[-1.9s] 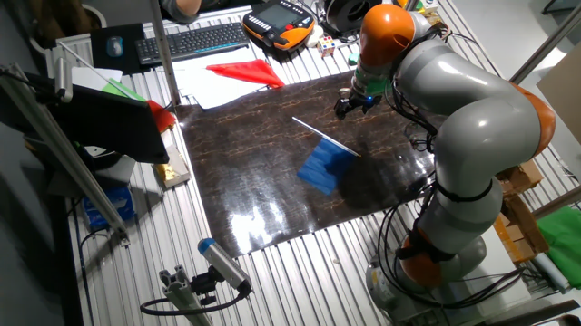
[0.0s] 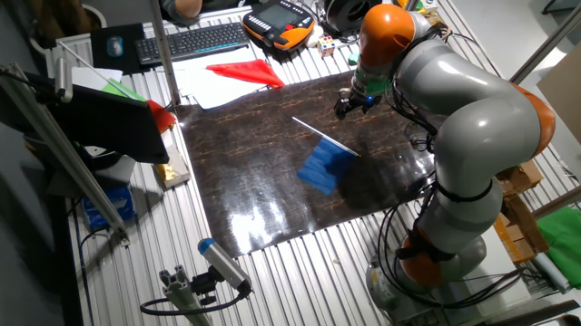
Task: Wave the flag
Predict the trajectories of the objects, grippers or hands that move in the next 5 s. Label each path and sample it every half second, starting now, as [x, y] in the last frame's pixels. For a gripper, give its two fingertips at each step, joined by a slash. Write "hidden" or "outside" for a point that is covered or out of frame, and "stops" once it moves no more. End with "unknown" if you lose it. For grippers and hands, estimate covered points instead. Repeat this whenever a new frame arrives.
black two-finger gripper: [340, 119]/[365, 112] [340, 119]/[365, 112] [340, 119]/[365, 112] [344, 120]/[359, 112] [349, 121]/[353, 111] [351, 121]/[351, 110] [351, 120]/[350, 110] [351, 121]/[350, 110] [350, 121]/[350, 110] [350, 121]/[350, 110] [341, 122]/[344, 112]

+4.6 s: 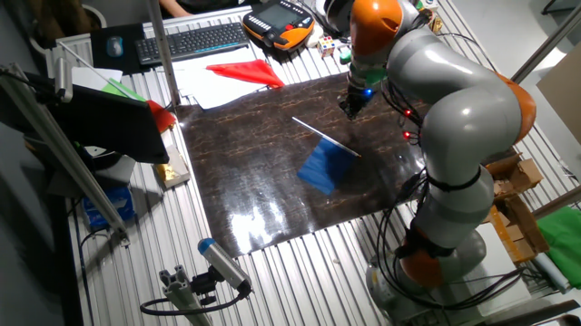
black two-finger gripper: [350, 120]/[350, 110] [339, 123]/[342, 112] [328, 125]/[334, 115] [319, 129]/[326, 119] [316, 131]/[322, 121] [314, 131]/[320, 121] [313, 133]/[319, 123] [311, 134]/[317, 125] [310, 135]/[316, 126] [311, 132]/[314, 129] [314, 129]/[316, 128]

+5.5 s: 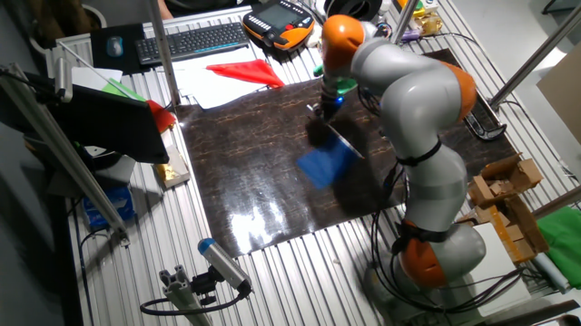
blue flag on white stick: [330, 157] [341, 154] [345, 154] [344, 154] [346, 153] [367, 141] [386, 130] [393, 121] [379, 132] [366, 142] [365, 139]
black two-finger gripper: [324, 121]/[326, 120] [332, 118]/[334, 116] [337, 119]/[339, 117] [337, 119]/[339, 117] [340, 117]/[341, 115] [355, 104]/[356, 102] [367, 94]/[369, 92] [369, 90]/[371, 88] [362, 98]/[363, 96] [357, 105]/[359, 103] [363, 99]/[365, 97]

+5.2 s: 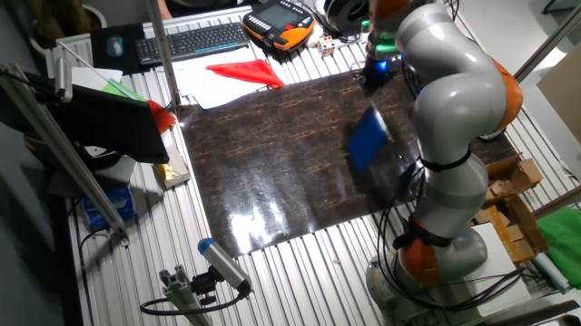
blue flag on white stick: [368, 136] [388, 129] [394, 127] [385, 136] [368, 147] [358, 150] [353, 148] [346, 146] [345, 142] [354, 139] [365, 138]
black two-finger gripper: [367, 94]/[369, 92] [378, 91]/[379, 89] [379, 91]/[381, 89] [370, 101]/[372, 100] [361, 110]/[363, 108] [358, 111]/[360, 110] [357, 110]/[360, 110] [357, 110]/[360, 110] [359, 107]/[362, 106] [363, 102]/[366, 101] [368, 98]/[371, 97]

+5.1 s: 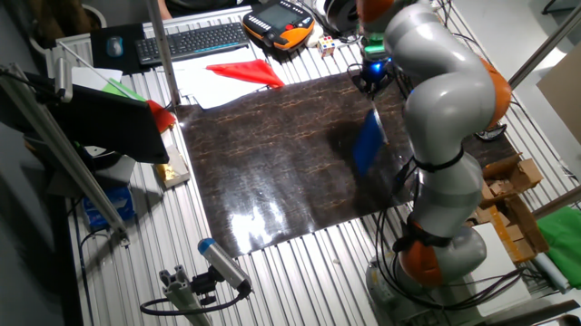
blue flag on white stick: [368, 138] [382, 135] [397, 132] [406, 131] [393, 132] [376, 139] [362, 141] [355, 140] [345, 138] [336, 134] [331, 143]
black two-finger gripper: [369, 97]/[372, 96] [378, 95]/[381, 94] [387, 94]/[389, 92] [392, 93]/[394, 91] [381, 96]/[383, 94] [368, 101]/[370, 100] [363, 103]/[366, 101] [360, 102]/[363, 101] [356, 102]/[359, 102] [351, 102]/[354, 103] [349, 99]/[366, 104]

